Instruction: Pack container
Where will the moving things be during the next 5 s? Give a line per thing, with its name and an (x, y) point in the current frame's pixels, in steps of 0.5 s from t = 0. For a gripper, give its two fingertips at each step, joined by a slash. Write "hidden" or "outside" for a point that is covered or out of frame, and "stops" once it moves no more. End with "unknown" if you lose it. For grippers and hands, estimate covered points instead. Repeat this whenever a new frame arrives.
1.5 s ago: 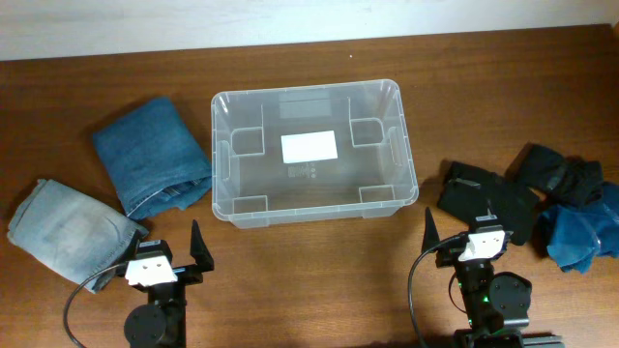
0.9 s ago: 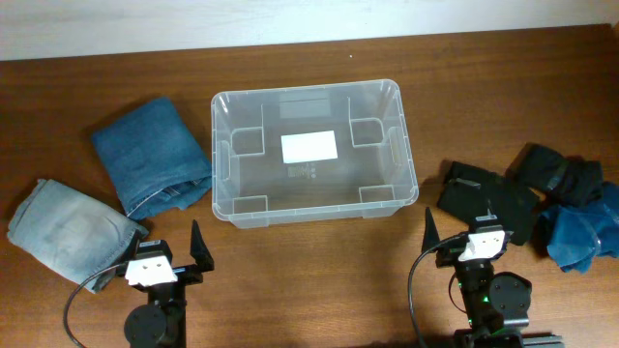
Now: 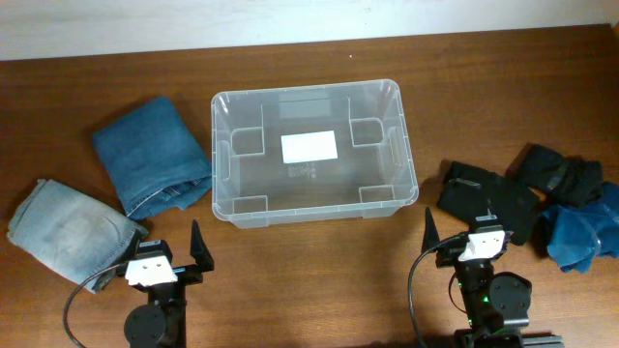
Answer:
large black folded garment: (488, 201) (488, 201) (488, 201) (488, 201) (486, 199) (480, 121) (376, 115) (292, 179) stops
left gripper: (136, 230)/(194, 219) (139, 203)/(192, 195) (141, 176)/(190, 170) stops
right gripper: (427, 207)/(488, 199) (442, 206)/(479, 188) (457, 205)/(469, 176) (515, 232)/(534, 213) (505, 224)/(513, 215) (504, 141)/(510, 133) (399, 129)/(402, 121) (317, 170)/(317, 160) (391, 158)/(396, 140) (465, 147)/(475, 120) (555, 181)/(570, 148)

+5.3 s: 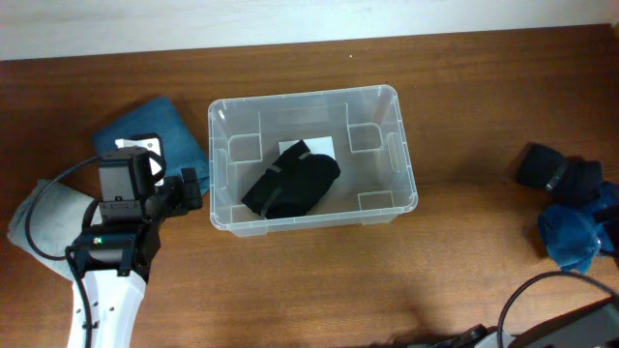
blue rolled garment: (583, 227) (578, 223) (559, 191) (406, 126) (364, 158) stops
small black rolled garment: (559, 175) (557, 172) (533, 156) hidden (511, 155) (511, 155) (511, 155) (510, 155) (502, 156) (439, 145) (342, 125)
right gripper: (602, 247)/(598, 215) (567, 229)/(573, 218) (553, 201)/(557, 194) (398, 159)/(398, 150) (348, 174)/(345, 165) (444, 132)/(453, 109) (512, 144)/(525, 116) (514, 179)/(523, 163) (505, 177)/(512, 168) (443, 163)/(447, 155) (343, 140)/(344, 131)

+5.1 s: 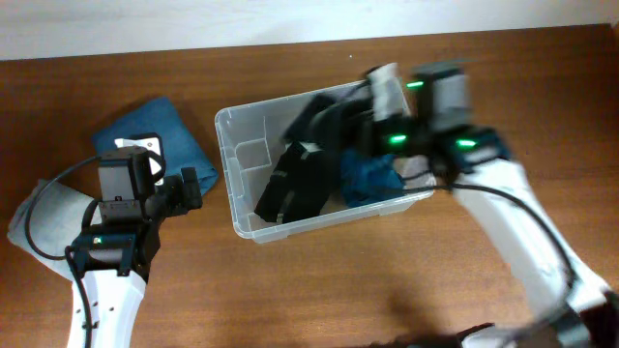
clear plastic bin: (323, 158) (323, 158) (323, 158) (323, 158) (315, 159) (308, 159) stops
large black folded garment: (296, 184) (296, 184) (296, 184) (296, 184) (286, 185) (279, 184) stops
blue rolled garment: (365, 157) (365, 157) (365, 157) (365, 157) (358, 161) (351, 164) stops
small black rolled garment: (322, 121) (293, 151) (281, 162) (280, 161) (272, 159) (265, 158) stops
light blue folded jeans: (75, 233) (75, 233) (75, 233) (75, 233) (75, 233) (75, 233) (75, 233) (75, 233) (88, 226) (124, 206) (188, 131)
left gripper: (141, 175)/(191, 169) (141, 175)/(191, 169) (141, 175)/(191, 169) (141, 175)/(191, 169) (141, 175)/(191, 169) (140, 176)/(189, 170) (41, 195)/(78, 212) (41, 237)/(72, 246) (73, 238)/(84, 238) (112, 220)/(116, 216) (177, 145)/(181, 140)
right gripper: (323, 135)/(323, 127) (298, 160)/(297, 151) (390, 143)/(393, 120) (447, 160)/(451, 133) (423, 178)/(426, 162) (428, 178)/(435, 155) (442, 176)/(452, 148) (443, 176)/(454, 148) (443, 176)/(454, 148) (448, 172)/(459, 143) (473, 153)/(485, 120)

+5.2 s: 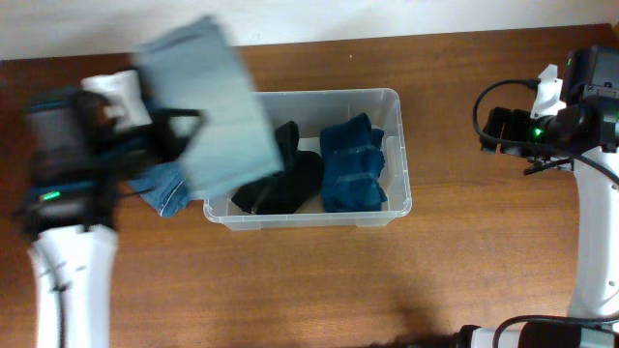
clear plastic bin: (308, 159) (308, 159) (309, 159) (309, 159) (309, 159) (309, 159) (309, 159) (309, 159) (309, 159) (310, 159) (325, 170)
large black folded garment: (279, 184) (279, 184) (279, 184) (279, 184) (279, 184) (279, 184) (279, 184) hidden hidden hidden (290, 198)
light blue folded jeans: (210, 106) (334, 136) (349, 153) (347, 153) (347, 153) (347, 153) (347, 153) (347, 153) (347, 153) (349, 153) (362, 164)
dark blue folded jeans: (157, 154) (157, 154) (157, 154) (159, 154) (163, 154) (163, 124) (176, 83) (270, 147) (262, 150) (270, 158) (281, 177)
left gripper: (198, 120)/(203, 114) (325, 144)/(329, 138) (305, 129)/(318, 125) (241, 118)/(257, 115) (184, 148)/(193, 143) (155, 134)/(160, 128) (165, 97)/(169, 91) (246, 140)/(250, 132) (208, 94)/(211, 74) (263, 120)/(268, 106) (261, 118)/(267, 105)

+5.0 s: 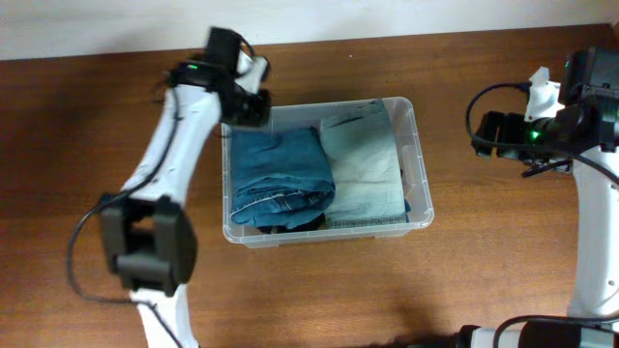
left gripper: (261, 118)/(267, 104) (192, 84)/(195, 68) (163, 92)/(166, 78) (137, 95)/(142, 81) (125, 90)/(140, 82) (114, 90)/(139, 88) (123, 160)/(154, 156) (140, 254)/(180, 248) (143, 273)/(185, 267) (143, 273)/(185, 267) (144, 250)/(193, 246)
right gripper: (474, 150)/(486, 115) (393, 167)/(393, 146) (337, 177)/(331, 158) (325, 165)/(318, 144) (385, 133)/(383, 105) (441, 109)/(444, 75) (457, 155)/(478, 131) (464, 214)/(511, 209) (443, 211)/(504, 204) (427, 211)/(488, 200) (425, 212)/(485, 200)

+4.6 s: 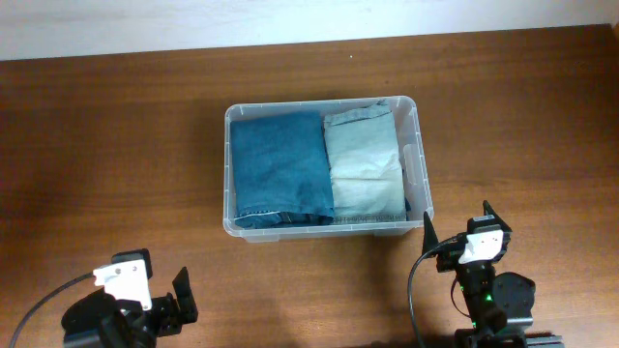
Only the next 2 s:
left gripper: (143, 273)/(185, 267) (144, 244)/(195, 241) (145, 222)/(205, 221) (151, 224)/(209, 223) (151, 224)/(209, 223)

